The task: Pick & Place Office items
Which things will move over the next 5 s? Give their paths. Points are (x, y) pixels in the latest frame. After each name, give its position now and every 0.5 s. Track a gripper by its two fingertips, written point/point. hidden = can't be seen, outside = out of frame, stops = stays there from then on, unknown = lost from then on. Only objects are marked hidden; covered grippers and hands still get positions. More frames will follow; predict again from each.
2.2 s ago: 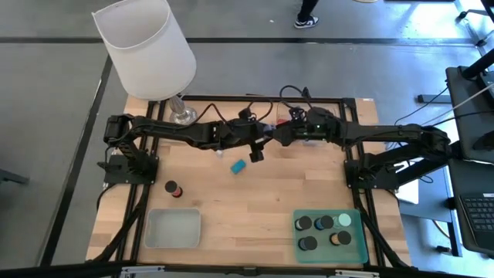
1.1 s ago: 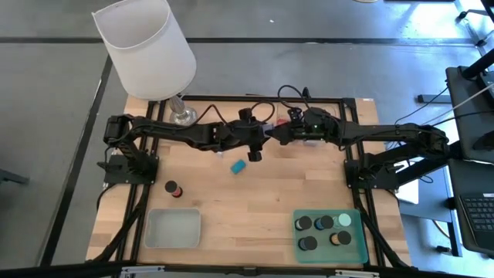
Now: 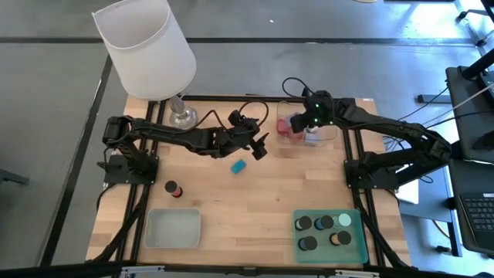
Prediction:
lavender block: (292, 121) (295, 124) (298, 130) (299, 131) (301, 131) stops
teal eraser: (238, 166) (238, 166) (238, 166) (238, 166) (238, 166) (238, 166) (238, 166) hidden hidden hidden (249, 161)
robot's left gripper: (260, 120)/(269, 132) (260, 120)/(269, 132) (259, 120)/(269, 132) (259, 120)/(269, 132) (259, 121)/(269, 133) (242, 147)/(251, 157) (234, 157)/(244, 165) (234, 157)/(244, 164) (236, 161)/(246, 169) (237, 161)/(245, 167) (244, 163)/(249, 167)
robot's right gripper: (290, 121)/(294, 120) (302, 122)/(306, 121) (304, 126)/(308, 124) (304, 128)/(309, 126) (300, 128)/(308, 125) (300, 123)/(310, 120) stops

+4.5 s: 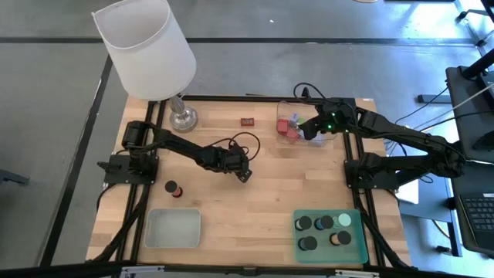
teal eraser: hidden (249, 161) (230, 199) (191, 236) (185, 235) stops
robot's left gripper: (237, 161)/(245, 167) (243, 163)/(248, 166) (225, 202)/(228, 207) (175, 241)/(180, 247) (178, 237)/(183, 243) (173, 239)/(182, 244) (191, 220)/(199, 224) (217, 165)/(222, 171) (225, 154)/(223, 163) (222, 150)/(218, 157) (218, 151)/(217, 153)

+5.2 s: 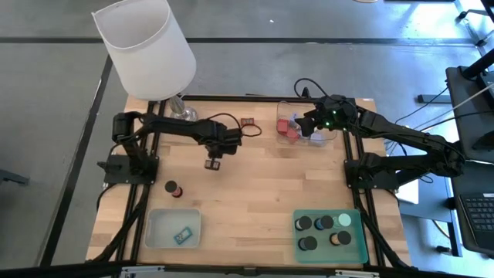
small white eraser: hidden (219, 179) hidden hidden hidden hidden hidden hidden (174, 229) stops
robot's left gripper: (220, 151)/(220, 153) (219, 181)/(219, 184) (180, 225)/(182, 228) (171, 224)/(173, 226) (175, 227)/(176, 229) (172, 226)/(175, 232) (187, 212)/(190, 218) (184, 192)/(191, 197) (172, 177)/(183, 184) (167, 178)/(178, 186) (164, 182)/(175, 189)

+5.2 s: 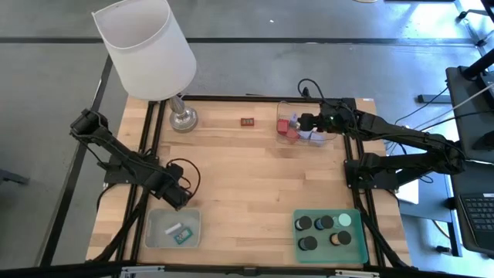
pink sand timer with black caps: hidden hidden hidden hidden (262, 121) (266, 117) (270, 120) (269, 119) (278, 138) (287, 157) (296, 175)
robot's left gripper: (168, 188)/(179, 194) (173, 188)/(182, 193) (206, 154)/(214, 161) (238, 117)/(245, 128) (253, 115)/(259, 126) (258, 112)/(264, 123) (264, 114)/(269, 125) (263, 113)/(268, 124) (263, 113)/(269, 126) (253, 107)/(262, 119) (248, 109)/(258, 122)
robot's right gripper: (298, 119)/(308, 119) (298, 119)/(308, 119) (287, 123)/(292, 122) (290, 114)/(284, 111) (287, 116)/(278, 116) (283, 116)/(273, 116) (282, 113)/(274, 113) (278, 114)/(274, 114) (277, 114)/(274, 114) (275, 142)/(273, 141) (296, 168)/(297, 166)

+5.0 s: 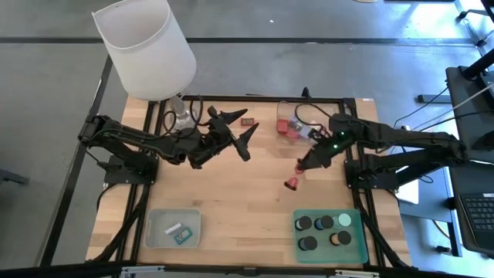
pink sand timer with black caps: (296, 175) (325, 200) (328, 208) (325, 232) (330, 240) (325, 245) stops
robot's left gripper: (248, 109)/(258, 122) (246, 108)/(257, 120) (240, 106)/(252, 115) (245, 127)/(255, 137) (246, 145)/(254, 157) (245, 153)/(253, 165) (245, 155)/(252, 167) (245, 155)/(252, 167) (245, 154)/(252, 167) (245, 153)/(253, 166) (250, 146)/(259, 158)
robot's right gripper: (296, 168)/(297, 166) (323, 193)/(326, 189) (332, 205)/(329, 196) (328, 228)/(324, 219) (334, 244)/(329, 231) (326, 251)/(322, 238) (324, 253)/(322, 240) (322, 254)/(321, 239) (332, 252)/(331, 234) (329, 224)/(330, 205) (317, 158)/(324, 139)

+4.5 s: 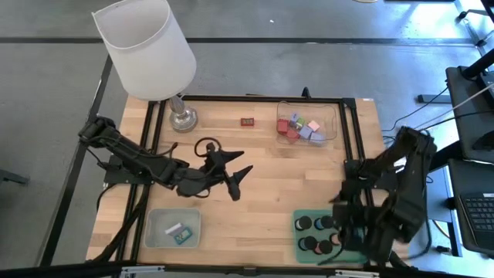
robot's left gripper: (245, 153)/(253, 166) (250, 146)/(259, 158) (261, 130)/(269, 141) (260, 122)/(264, 134) (252, 118)/(256, 127) (248, 114)/(250, 125) (247, 118)/(248, 129) (247, 119)/(248, 128) (250, 116)/(252, 121) (253, 136)/(255, 143) (212, 194)/(216, 199)
robot's right gripper: (329, 224)/(330, 205) (317, 158)/(324, 139) (325, 125)/(335, 108) (331, 120)/(341, 103) (332, 113)/(343, 97) (332, 105)/(345, 91) (332, 102)/(346, 89) (333, 102)/(347, 88) (333, 102)/(347, 88) (333, 102)/(346, 88) (329, 103)/(342, 87)

